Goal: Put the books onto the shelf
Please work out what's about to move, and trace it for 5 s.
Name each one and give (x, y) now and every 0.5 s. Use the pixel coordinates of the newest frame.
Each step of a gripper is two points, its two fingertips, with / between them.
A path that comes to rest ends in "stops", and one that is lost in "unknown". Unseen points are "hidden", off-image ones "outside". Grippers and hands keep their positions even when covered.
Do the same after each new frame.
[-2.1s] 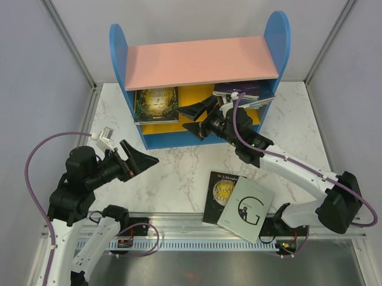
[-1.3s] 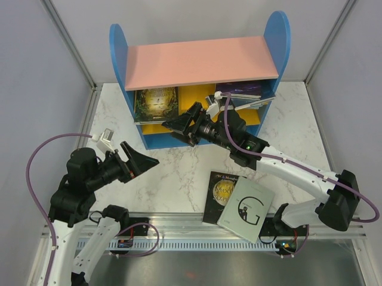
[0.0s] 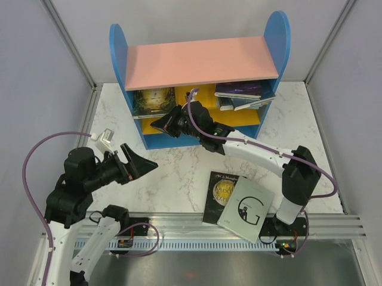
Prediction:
robot's left gripper: (144, 169)/(157, 164) (145, 170)/(157, 164) (145, 168)/(158, 162) (146, 165)/(159, 159) (147, 166)/(160, 160) (148, 166)/(160, 160) (148, 165)/(160, 159) stops
robot's right gripper: (153, 124)/(153, 124) (149, 119)/(149, 119) (164, 138)/(164, 138) (201, 100)/(201, 100) (210, 94)/(210, 94) (213, 88)/(213, 88) (219, 88)/(219, 88) (236, 86)/(236, 86) (243, 108)/(243, 108) (237, 114)/(237, 114) (228, 109)/(228, 109)

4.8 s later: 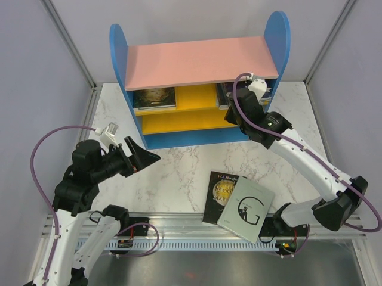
pale green G book: (246, 209) (246, 209) (246, 209) (246, 209) (246, 209) (244, 209) (231, 199) (207, 179) (195, 174) (191, 172) (188, 166)
robot's left gripper: (147, 163)/(159, 156) (147, 162)/(159, 156) (169, 181)/(183, 174) (211, 195)/(228, 196) (223, 209)/(238, 210) (233, 214)/(234, 214) (219, 210)/(220, 209) (193, 184)/(194, 183) (186, 184)/(187, 183) (183, 182)/(183, 180) (183, 179)/(183, 177)
robot's right gripper: (231, 110)/(231, 110) (225, 108)/(225, 108) (233, 160)/(252, 167) (248, 192)/(266, 201) (248, 196)/(264, 206) (247, 196)/(262, 206) (234, 173)/(249, 184) (222, 169)/(233, 180) (205, 174)/(215, 182) (207, 178)/(218, 187) (203, 179)/(205, 182)

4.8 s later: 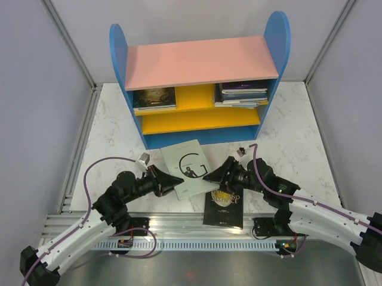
pale green G book: (189, 169) (185, 159) (181, 149) (177, 137) (170, 128) (165, 122) (164, 120) (163, 117) stops
robot's left gripper: (183, 181)/(183, 179) (183, 173)/(183, 171) (166, 182)/(174, 173) (152, 188)/(162, 180) (149, 192)/(159, 184) (148, 192)/(158, 184) (148, 192)/(159, 184) (148, 192)/(159, 184) (152, 192)/(164, 185) (171, 201)/(184, 194) (195, 210)/(209, 207)
robot's right gripper: (204, 178)/(209, 184) (203, 173)/(204, 174) (194, 163)/(195, 165) (190, 145)/(191, 147) (176, 129)/(177, 131) (176, 133)/(179, 142) (174, 140)/(174, 140) (163, 132)/(163, 132) (178, 145)/(184, 152) (234, 191)/(247, 196) (239, 200)/(253, 204)

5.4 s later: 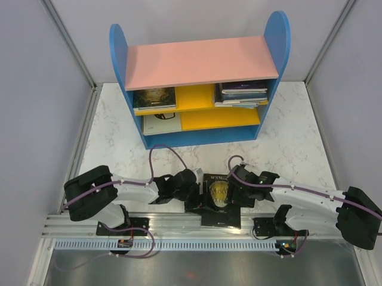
black moon-cover book: (221, 201) (204, 201) (188, 194) (175, 188) (177, 184) (180, 185) (185, 165) (179, 147) (168, 131) (164, 125) (164, 125)
robot's left gripper: (204, 213)/(217, 210) (206, 213)/(208, 212) (189, 202)/(191, 201) (179, 198)/(180, 197) (182, 195)/(182, 193) (182, 202)/(191, 192) (170, 196)/(180, 187) (158, 199)/(169, 191) (154, 200)/(165, 192) (147, 201)/(158, 192) (146, 200)/(157, 191)
robot's right gripper: (226, 203)/(239, 206) (215, 204)/(224, 209) (207, 196)/(220, 204) (186, 195)/(195, 200) (192, 194)/(193, 194) (193, 194)/(193, 194) (198, 178)/(198, 179) (196, 145)/(196, 146) (177, 132)/(178, 133) (176, 128)/(178, 137) (177, 136)/(179, 144)

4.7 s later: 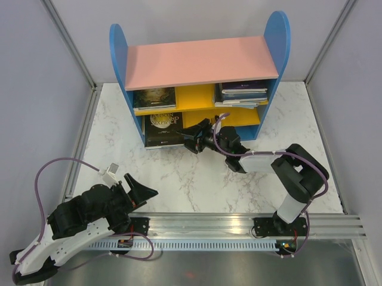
black moon-cover book: (164, 125) (164, 126) (163, 123) (160, 115) stops
robot's left gripper: (146, 200)/(157, 191) (146, 200)/(156, 191) (145, 200)/(156, 191) (143, 200)/(154, 191) (140, 199)/(152, 190) (148, 192)/(168, 187) (133, 162)/(150, 151) (119, 150)/(136, 140) (114, 151)/(131, 142) (119, 137)/(138, 133) (122, 142)/(141, 139)
robot's right gripper: (178, 132)/(179, 141) (176, 142)/(178, 150) (173, 145)/(173, 145) (170, 133)/(170, 133) (167, 130)/(167, 132) (175, 169)/(181, 170) (193, 176)/(201, 176) (210, 172)/(221, 170) (220, 168)/(237, 165) (219, 165)/(236, 163) (218, 153)/(236, 151)

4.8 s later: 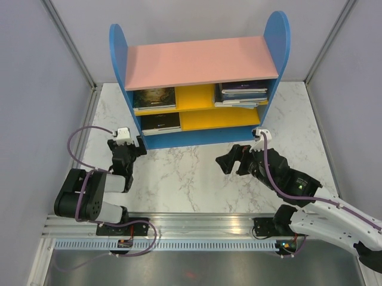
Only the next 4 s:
robot's right gripper: (218, 158)/(235, 156) (224, 145)/(244, 146) (248, 141)/(268, 143) (265, 140)/(284, 143) (259, 136)/(277, 137) stops

